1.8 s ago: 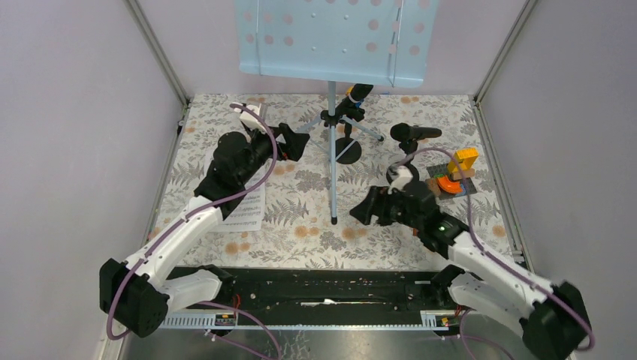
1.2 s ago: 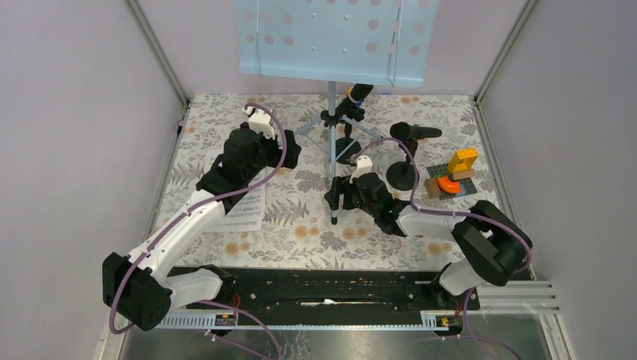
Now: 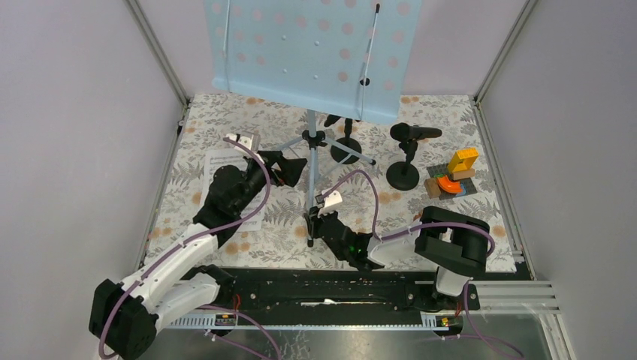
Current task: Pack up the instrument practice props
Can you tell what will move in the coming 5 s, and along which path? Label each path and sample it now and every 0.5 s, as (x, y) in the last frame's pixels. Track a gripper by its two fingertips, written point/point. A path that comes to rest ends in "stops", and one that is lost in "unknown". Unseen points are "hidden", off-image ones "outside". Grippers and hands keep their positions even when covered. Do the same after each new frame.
light blue perforated music stand: (313, 93) (311, 96) (310, 97) (311, 95) (315, 96) (322, 99) (327, 100) (329, 100) stops
robot's left gripper: (282, 151)/(305, 158) (297, 125)/(319, 133) (318, 117)/(323, 120) (316, 115)/(330, 126) (311, 114)/(315, 117) (335, 123)/(338, 127) (333, 127)/(349, 142) (326, 125)/(345, 140) (312, 120)/(329, 130) (322, 126)/(329, 131) (327, 125)/(331, 129)
robot's right gripper: (305, 213)/(309, 212) (302, 215)/(307, 213) (295, 215)/(300, 213) (285, 209)/(291, 207) (280, 209)/(286, 206) (288, 211)/(296, 208) (294, 217)/(303, 213) (298, 235)/(317, 223) (317, 216)/(336, 210) (336, 185)/(347, 188) (337, 161)/(342, 171)

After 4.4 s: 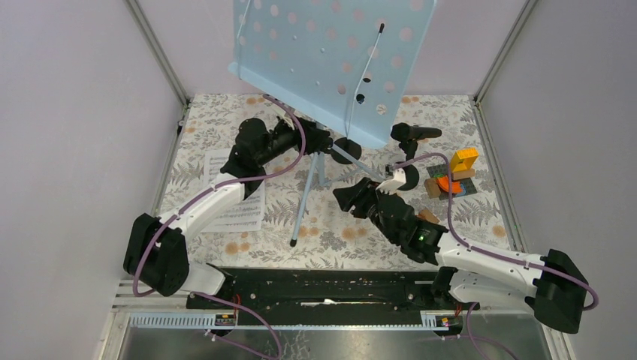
robot's left gripper: (320, 124)/(329, 131) (326, 126)/(331, 130) (327, 125)/(331, 129) (327, 125)/(331, 129) (326, 125)/(330, 129) (328, 125)/(332, 129) (330, 121)/(335, 125) stops
robot's right gripper: (335, 190)/(347, 193) (339, 164)/(343, 172) (336, 151)/(336, 162) (329, 146)/(328, 154) (327, 145)/(327, 148) (328, 145)/(329, 147) (327, 144)/(331, 143) (328, 145)/(332, 142) (329, 145)/(332, 141) (330, 145)/(332, 141) (334, 149)/(338, 139)

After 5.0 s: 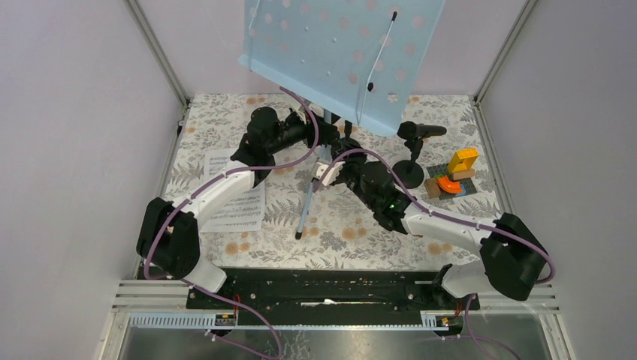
robot's right gripper: (335, 151)/(341, 139) (348, 156)/(365, 152) (342, 152)/(347, 160) (339, 140)/(338, 150) (334, 139)/(333, 142) (331, 140)/(331, 140) (329, 140)/(330, 140) (329, 140)/(329, 140) (328, 141)/(328, 140) (328, 142)/(328, 141) (331, 153)/(331, 140)

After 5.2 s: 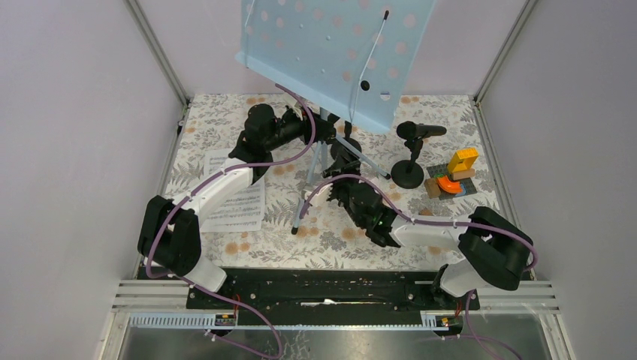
robot's right gripper: (338, 162)/(340, 147) (342, 170)/(369, 160) (330, 158)/(353, 163) (341, 135)/(347, 149) (340, 131)/(342, 142) (331, 131)/(331, 134) (332, 132)/(332, 136) (334, 132)/(335, 138) (330, 131)/(330, 135) (328, 131)/(328, 131) (320, 131)/(320, 131)

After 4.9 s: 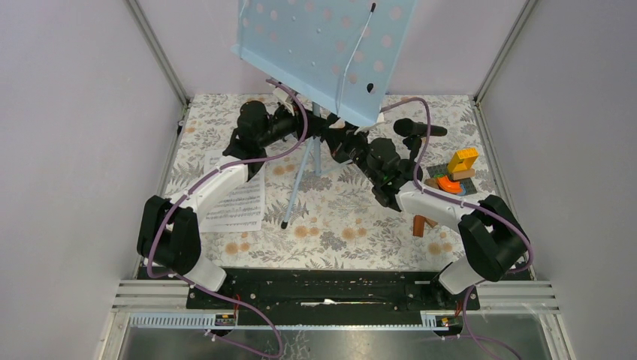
light blue perforated music stand: (320, 87) (320, 89) (324, 90) (326, 92) (326, 92) (326, 92) (325, 92) (325, 92) (325, 92) (330, 95) (340, 100)
robot's left gripper: (323, 116)/(327, 119) (322, 118)/(326, 121) (325, 121)/(329, 124) (320, 118)/(328, 124) (306, 112)/(323, 125) (298, 122)/(318, 137) (287, 164)/(306, 169) (295, 169)/(312, 172) (306, 169)/(318, 173) (313, 171)/(316, 172) (319, 176)/(322, 178)
robot's right gripper: (322, 130)/(322, 130) (315, 138)/(315, 138) (317, 150)/(317, 146) (318, 194)/(333, 169) (331, 196)/(354, 180) (319, 198)/(344, 188) (325, 211)/(352, 201) (341, 172)/(367, 161) (338, 162)/(356, 147) (345, 151)/(349, 148) (353, 167)/(357, 164)

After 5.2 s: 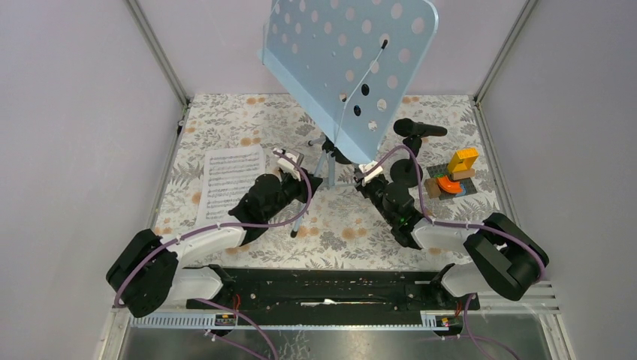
light blue perforated music stand: (343, 101) (342, 105) (334, 110) (328, 111) (331, 113) (335, 114) (340, 116) (343, 118) stops
robot's left gripper: (319, 177)/(323, 179) (321, 182)/(325, 185) (325, 179)/(330, 182) (328, 179)/(331, 181) (327, 177)/(335, 182) (324, 182)/(339, 195) (315, 190)/(325, 198) (319, 198)/(321, 201) (314, 203)/(325, 212) (306, 211)/(319, 221) (305, 217)/(318, 225)
robot's right gripper: (354, 168)/(358, 165) (355, 175)/(359, 172) (347, 187)/(350, 184) (348, 184)/(352, 181) (345, 180)/(348, 177) (346, 183)/(349, 180) (346, 184)/(350, 181) (347, 194)/(360, 184) (334, 187)/(358, 172) (318, 181)/(342, 165) (312, 174)/(340, 163)

